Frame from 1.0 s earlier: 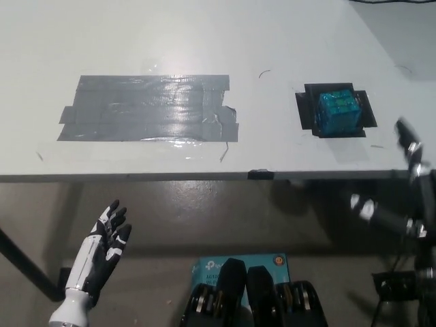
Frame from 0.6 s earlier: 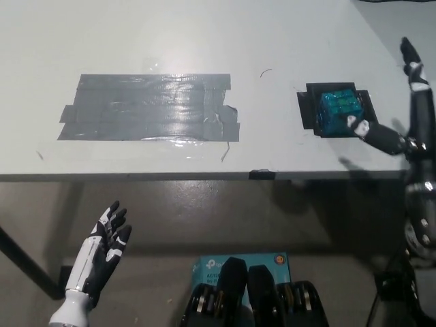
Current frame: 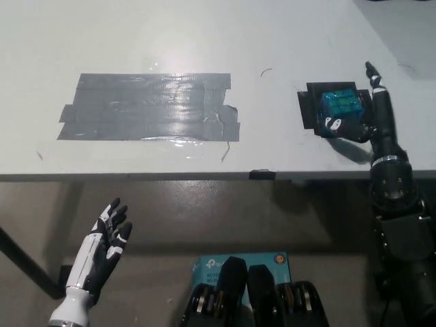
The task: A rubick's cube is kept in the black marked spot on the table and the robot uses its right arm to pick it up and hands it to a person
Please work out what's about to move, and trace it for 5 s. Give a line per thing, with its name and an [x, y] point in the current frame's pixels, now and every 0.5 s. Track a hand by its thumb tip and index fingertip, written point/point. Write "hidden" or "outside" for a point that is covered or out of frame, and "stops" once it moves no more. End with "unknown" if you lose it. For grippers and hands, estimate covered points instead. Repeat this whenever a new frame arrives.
teal Rubik's cube: [340, 112] [339, 111] [333, 108] [332, 106] [339, 91] [346, 65] hidden [299, 2] [283, 15] hidden hidden
left robot hand: [130, 223]/[119, 198] [130, 219]/[119, 194] [131, 217]/[120, 192] [132, 214]/[120, 188] [133, 214]/[120, 188] [133, 214]/[120, 189] [133, 211]/[120, 185] [134, 213]/[121, 187] [137, 216]/[123, 189] [139, 217]/[124, 189] [140, 221]/[124, 192]
right robot hand: [321, 122]/[367, 63] [317, 127]/[357, 79] [312, 118]/[339, 80] [312, 114]/[333, 81] [320, 102]/[343, 66] [329, 74]/[356, 33] [334, 21]/[367, 9] [304, 5]/[334, 0] [267, 23]/[293, 0] [243, 42]/[273, 0] [245, 63]/[280, 3]
human hand: outside outside outside outside outside outside [228, 39]/[258, 82] [231, 32]/[263, 76] [243, 17]/[262, 63] [239, 7]/[251, 28] outside

